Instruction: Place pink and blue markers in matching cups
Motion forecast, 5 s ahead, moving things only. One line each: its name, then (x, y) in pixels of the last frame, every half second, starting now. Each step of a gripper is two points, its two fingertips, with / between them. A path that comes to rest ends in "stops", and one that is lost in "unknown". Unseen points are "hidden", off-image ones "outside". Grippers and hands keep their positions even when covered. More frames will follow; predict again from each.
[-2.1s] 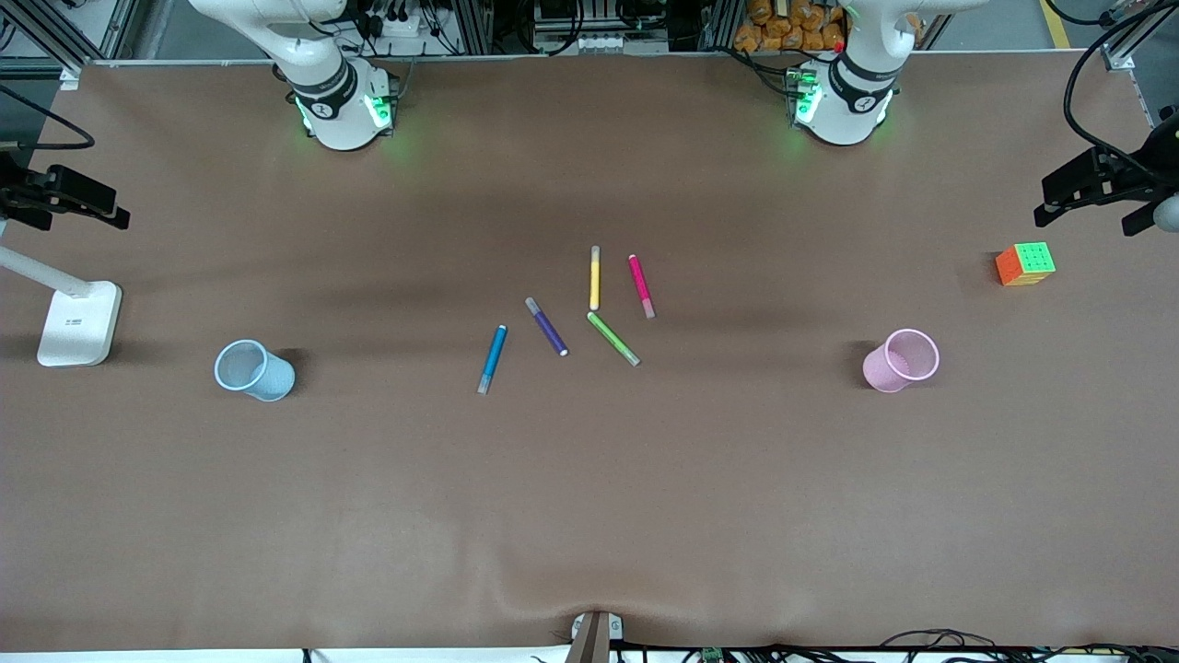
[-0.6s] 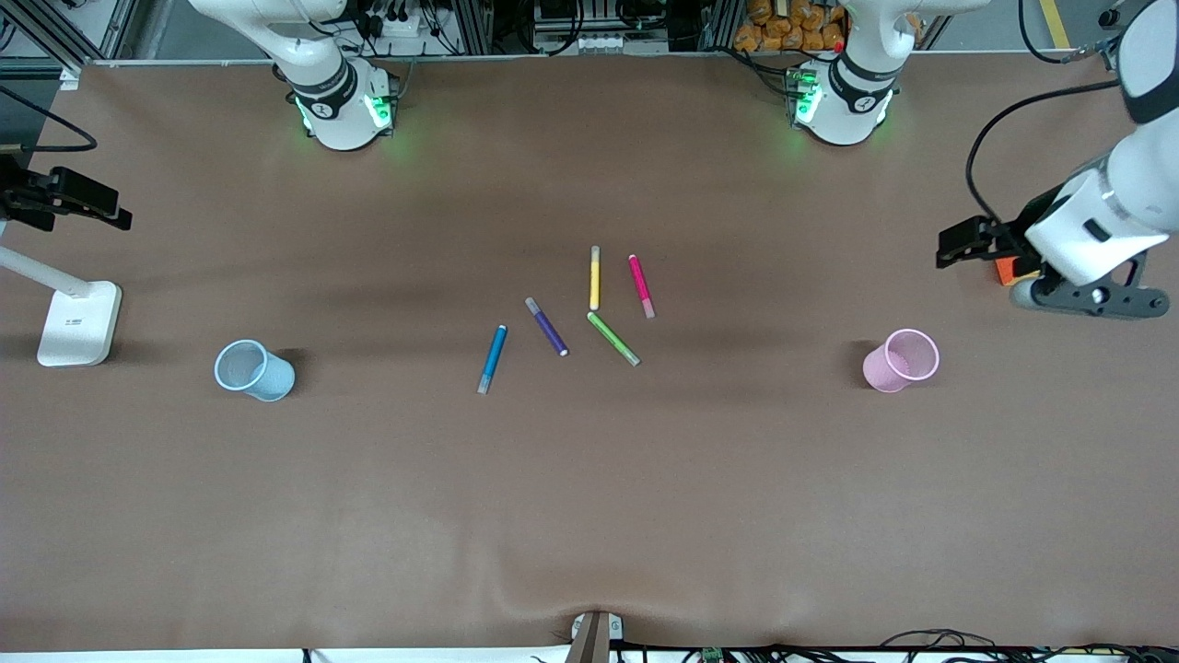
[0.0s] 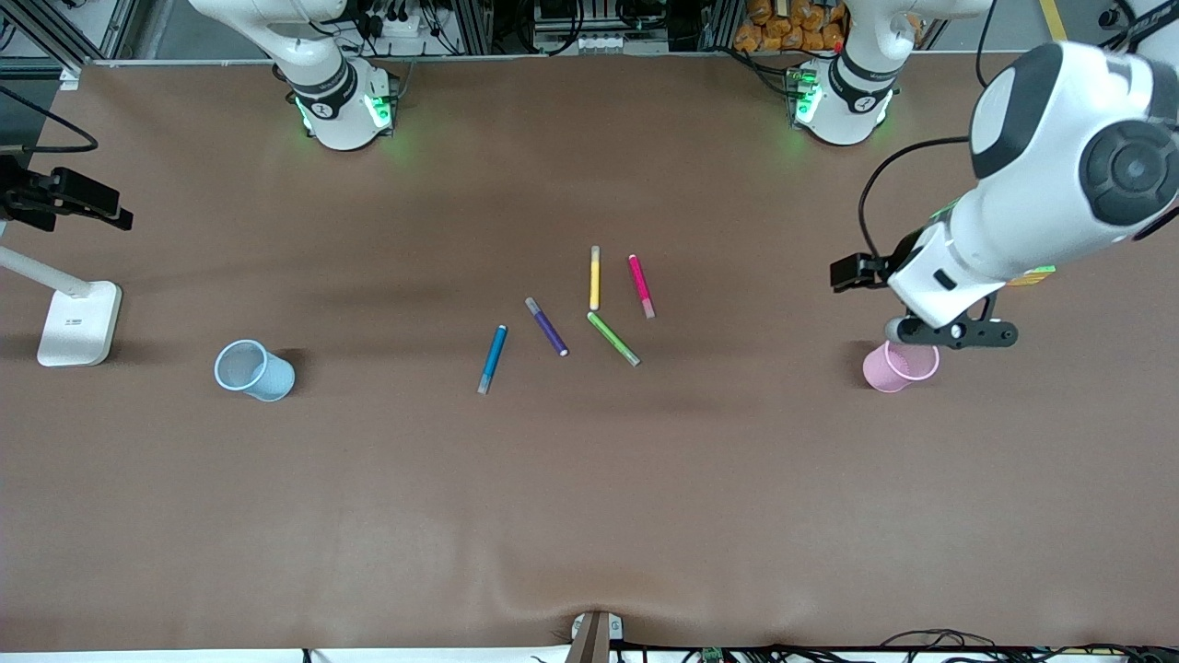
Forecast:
robot's left gripper: (841, 288)/(906, 290) (771, 306)/(832, 302) (707, 307)/(763, 298) (671, 310)/(723, 301) (639, 311)/(686, 299) (627, 309)/(667, 298) (638, 306)/(669, 297) (649, 305)/(657, 302) (648, 306)/(656, 304) (688, 318)/(697, 315) (802, 357)/(813, 355)
robot's right gripper: (57, 224)/(128, 223) (58, 224)/(129, 223) (58, 224)/(129, 223) (58, 224)/(129, 223) (77, 231)/(146, 228) (141, 257)/(208, 248) (193, 275)/(255, 266) (273, 298)/(332, 297) (356, 328)/(412, 332) (417, 357)/(469, 359) (453, 371)/(501, 372)

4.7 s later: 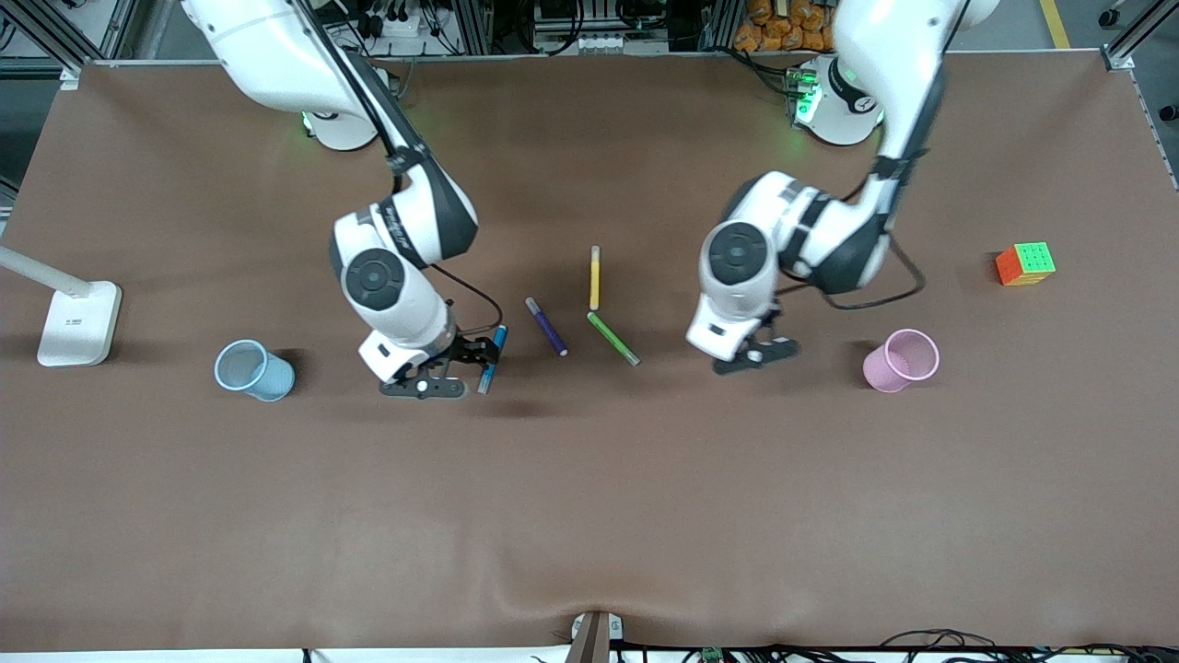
pink marker: hidden hidden hidden hidden (933, 364) (930, 371) (917, 375) (910, 369) (902, 363) stops
blue marker: (492, 359) (492, 359) (492, 359) (492, 359) (485, 359) (461, 359) (378, 355) (307, 360) (253, 369) (228, 364) (227, 360)
robot's left gripper: (736, 334)/(746, 331) (838, 368)/(849, 365) (913, 376)/(925, 374) (926, 380)/(938, 379) (938, 384)/(949, 384) (935, 393)/(946, 393) (921, 396)/(932, 397) (917, 392)/(933, 393) (900, 390)/(956, 392) (914, 398)/(976, 401) (941, 394)/(1010, 397)
robot's right gripper: (435, 364)/(485, 365) (457, 375)/(505, 375) (461, 379)/(508, 379) (465, 381)/(506, 383) (478, 387)/(487, 387) (458, 388)/(467, 388) (378, 390)/(388, 387) (313, 391)/(322, 385) (266, 385)/(272, 376) (245, 376)/(249, 365) (235, 364)/(238, 353)

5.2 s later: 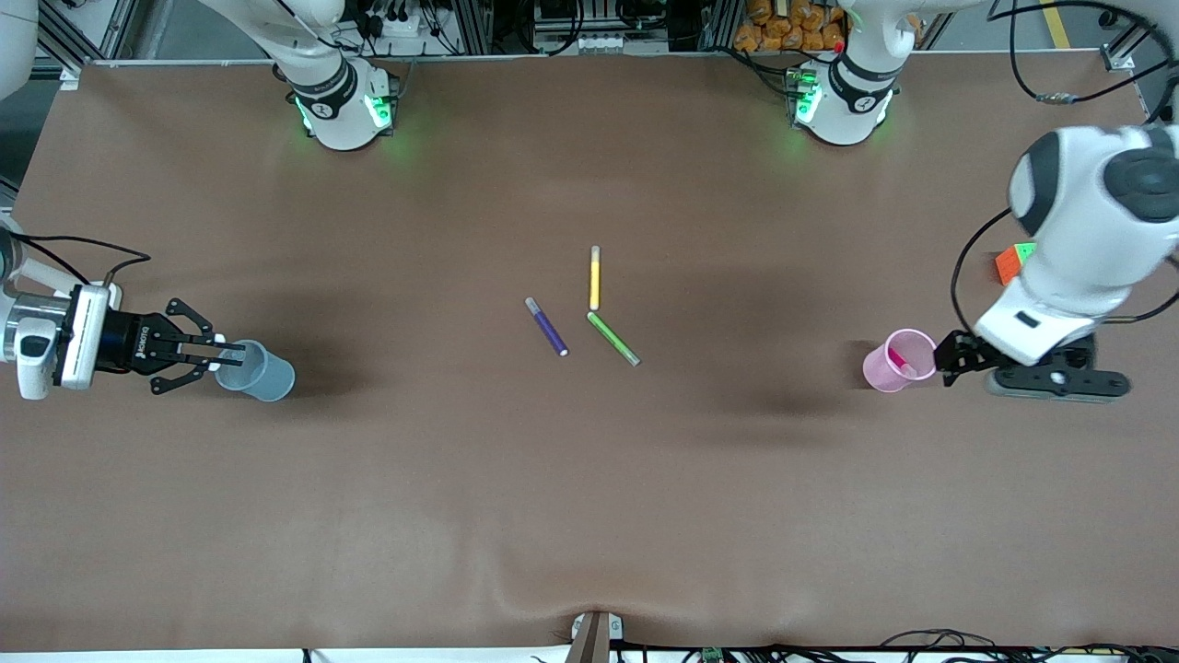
robot's left gripper: (953, 383)/(1024, 387) (962, 334)/(1035, 340) (985, 252)/(1062, 259) (1006, 240)/(1082, 249) stops
robot's right gripper: (244, 362)/(246, 351) (234, 371)/(236, 360) (240, 368)/(241, 358) (240, 364)/(242, 354) (236, 373)/(241, 343) (224, 386)/(233, 330) (202, 376)/(211, 320) (177, 349)/(199, 296) (104, 300)/(150, 258) (105, 261)/(168, 236) (69, 236)/(137, 227)

